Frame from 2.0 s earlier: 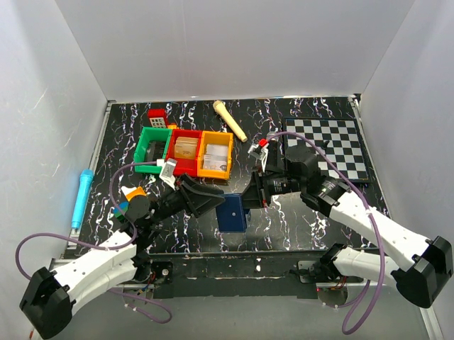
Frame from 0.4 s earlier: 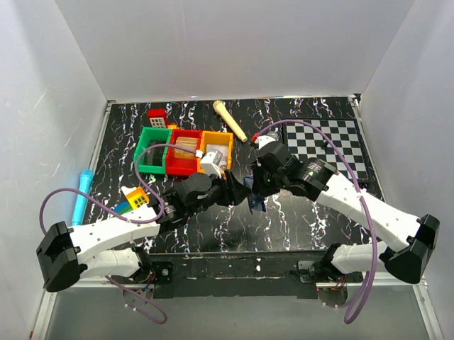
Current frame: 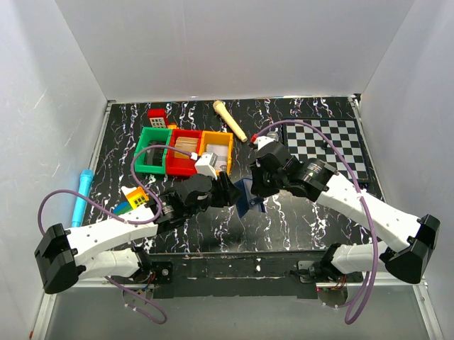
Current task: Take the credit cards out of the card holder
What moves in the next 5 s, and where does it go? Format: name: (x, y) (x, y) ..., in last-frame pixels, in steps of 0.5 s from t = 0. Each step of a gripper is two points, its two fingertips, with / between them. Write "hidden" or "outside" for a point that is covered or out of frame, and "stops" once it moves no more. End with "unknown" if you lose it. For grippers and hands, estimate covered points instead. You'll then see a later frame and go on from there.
blue card holder: (249, 197) (241, 196) (234, 196) (229, 193) (230, 192) (229, 191) (228, 191) (228, 191) (230, 191) (233, 191) (243, 185)
robot's left gripper: (231, 190)/(241, 191) (237, 191)/(238, 191) (228, 191)/(230, 192) (224, 188)/(225, 188) (222, 186)/(223, 186) (222, 184)/(223, 185) (223, 185)/(224, 185) (225, 186)/(226, 186) (224, 185)/(225, 186) (226, 187)/(228, 187) (229, 182)/(243, 186)
robot's right gripper: (253, 190)/(254, 190) (247, 189)/(247, 189) (238, 196)/(244, 193) (235, 199)/(241, 196) (240, 198)/(243, 196) (242, 193)/(244, 191) (241, 193)/(243, 192) (241, 194)/(243, 192) (243, 193)/(247, 191) (244, 194)/(244, 194) (251, 190)/(251, 190)

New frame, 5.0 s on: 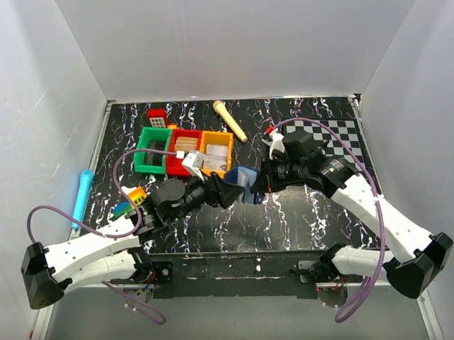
blue card holder: (243, 185) (246, 185) (245, 185) (243, 186) (241, 188) (235, 196) (242, 208) (240, 216) (239, 218) (240, 222) (240, 222)
black credit card: hidden hidden hidden (234, 187) (231, 190) (224, 198) (232, 209) (229, 216) (229, 218) stops
robot's left gripper: (230, 182)/(244, 187) (235, 183)/(250, 187) (233, 184)/(243, 186) (226, 182)/(239, 184) (231, 184)/(232, 185) (223, 195)/(225, 195) (233, 206)/(235, 206) (229, 215)/(231, 215) (230, 216)/(231, 216) (224, 221)/(232, 220) (213, 214)/(223, 214)
robot's right gripper: (252, 190)/(252, 190) (255, 190)/(255, 190) (255, 191)/(255, 191) (254, 192)/(254, 192) (252, 192)/(252, 192) (256, 190)/(262, 187) (246, 207)/(246, 206) (242, 211)/(242, 211) (241, 215)/(241, 215) (244, 219)/(244, 219) (244, 219)/(244, 219)

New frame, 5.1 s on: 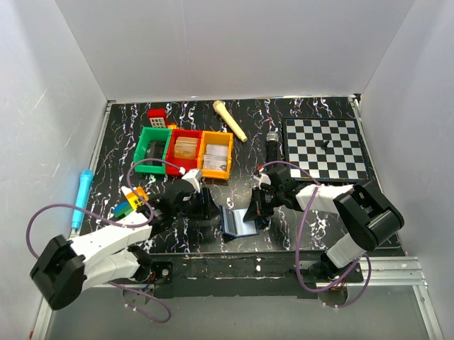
robot's left gripper: (211, 211)/(220, 211) (235, 207)/(241, 207) (224, 219)/(228, 219) (219, 219)/(222, 219) (215, 215)/(221, 215) (215, 214)/(220, 214) (213, 218)/(217, 218) stops
robot's right gripper: (244, 219)/(244, 219) (245, 219)/(245, 219) (246, 219)/(246, 219) (248, 219)/(248, 219) (241, 215)/(243, 215) (236, 217)/(239, 218) (232, 217)/(236, 218) (229, 217)/(232, 217) stops

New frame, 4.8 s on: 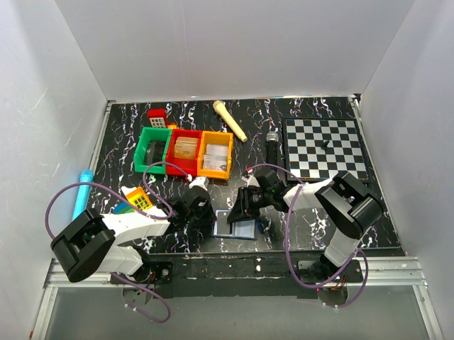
blue card holder: (235, 225) (235, 223) (236, 222) (237, 222) (238, 222) (239, 221) (242, 220) (245, 220) stops
black credit card: (225, 224) (225, 223) (226, 222) (226, 222) (227, 222) (229, 221) (230, 220) (234, 219) (236, 218) (238, 217) (239, 217)
robot's left gripper: (215, 218)/(216, 218) (216, 218)/(217, 218) (216, 218)/(217, 218) (217, 218)/(218, 218) (217, 218)/(218, 218) (218, 218)/(219, 218) (221, 216)/(222, 216) (224, 214)/(225, 214) stops
robot's right gripper: (227, 219)/(231, 220) (226, 217)/(229, 219) (225, 217)/(227, 218) (223, 218)/(226, 219) (224, 218)/(227, 219) (226, 217)/(228, 218) (228, 216)/(230, 217) (231, 216)/(233, 217) (233, 214)/(236, 215) stops

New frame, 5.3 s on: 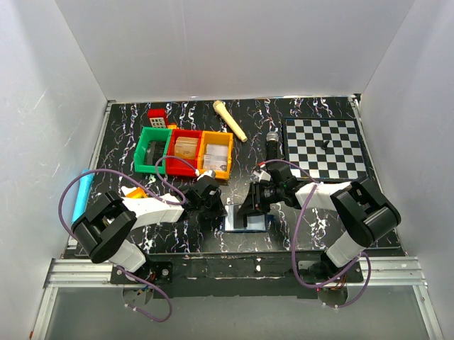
black credit card: (240, 217) (241, 216) (242, 216) (244, 216) (245, 216) (249, 213) (254, 209) (251, 203) (242, 214) (237, 225) (237, 226)
robot's left gripper: (225, 214)/(226, 214) (225, 214)/(226, 214) (225, 214)/(226, 214) (225, 214)/(226, 214) (225, 214)/(226, 214) (225, 214)/(226, 214) (218, 215)/(226, 214) (218, 197)/(229, 197) (217, 197)/(226, 205) (227, 211)/(230, 219) (230, 218)/(230, 219)
robot's right gripper: (238, 213)/(240, 214) (239, 213)/(241, 214) (241, 213)/(243, 214) (243, 213)/(244, 213) (245, 214)/(245, 214) (250, 214)/(250, 214) (254, 204)/(254, 204) (254, 203)/(254, 203) (234, 220)/(234, 220) (235, 225)/(235, 225) (235, 226)/(235, 226)

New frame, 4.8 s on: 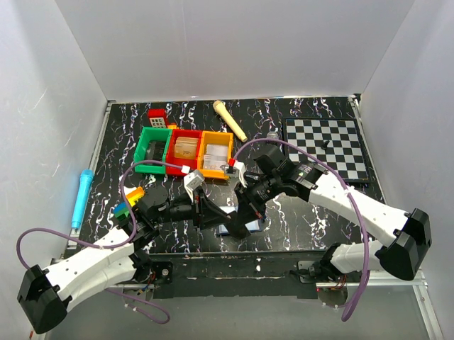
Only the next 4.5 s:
black credit card: (237, 225) (233, 220) (225, 207) (221, 200) (220, 199) (220, 200) (227, 207) (229, 216) (228, 221) (228, 222)
robot's left gripper: (229, 217)/(230, 219) (227, 215)/(227, 216) (212, 200)/(212, 201) (211, 196)/(211, 197) (210, 196)/(210, 196) (210, 196)/(211, 196) (206, 178)/(211, 188) (225, 189)/(228, 200) (230, 201)/(231, 210) (234, 207)/(234, 216)
robot's right gripper: (234, 225)/(234, 225) (234, 225)/(235, 222) (237, 203)/(241, 198) (231, 197)/(234, 193) (231, 197)/(232, 196) (230, 201)/(230, 201) (236, 207)/(236, 207) (239, 217)/(239, 217) (238, 221)/(238, 221) (237, 222)/(237, 222)

